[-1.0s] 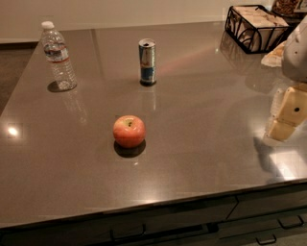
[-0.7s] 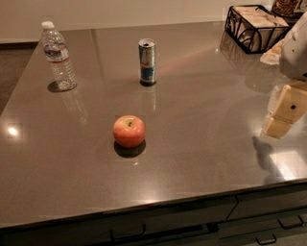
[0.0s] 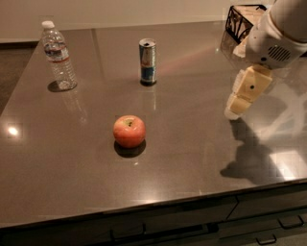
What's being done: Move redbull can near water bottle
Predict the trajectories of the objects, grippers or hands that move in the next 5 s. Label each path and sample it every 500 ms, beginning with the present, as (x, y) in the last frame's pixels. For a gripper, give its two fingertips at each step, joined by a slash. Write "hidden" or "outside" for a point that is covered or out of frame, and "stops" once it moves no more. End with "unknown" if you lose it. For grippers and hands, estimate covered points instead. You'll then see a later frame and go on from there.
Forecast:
blue and silver Red Bull can: (148, 62) (148, 62) (148, 62) (148, 62) (148, 62) (148, 62) (148, 62) (148, 62) (146, 62) (137, 56) (122, 54)
robot gripper: (231, 116)/(236, 52) (203, 102)/(214, 49) (176, 91)/(192, 47) (161, 86)/(180, 46) (147, 79)/(168, 42) (141, 73)/(163, 39) (139, 68)/(158, 40) (138, 64)/(153, 43) (139, 60)/(145, 50) (129, 53)/(136, 44) (115, 52)/(122, 43)

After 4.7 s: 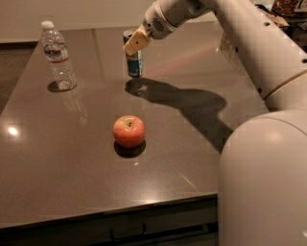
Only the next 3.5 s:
blue and silver Red Bull can: (133, 53) (116, 55) (100, 56) (86, 59) (78, 64) (78, 66) (78, 68) (79, 70)
robot gripper: (126, 51)/(133, 42) (109, 53)/(116, 43) (92, 54)/(99, 44) (78, 57)/(85, 47) (70, 63)/(77, 52) (68, 68)/(80, 49) (67, 74)/(82, 46) (66, 77)/(83, 44)

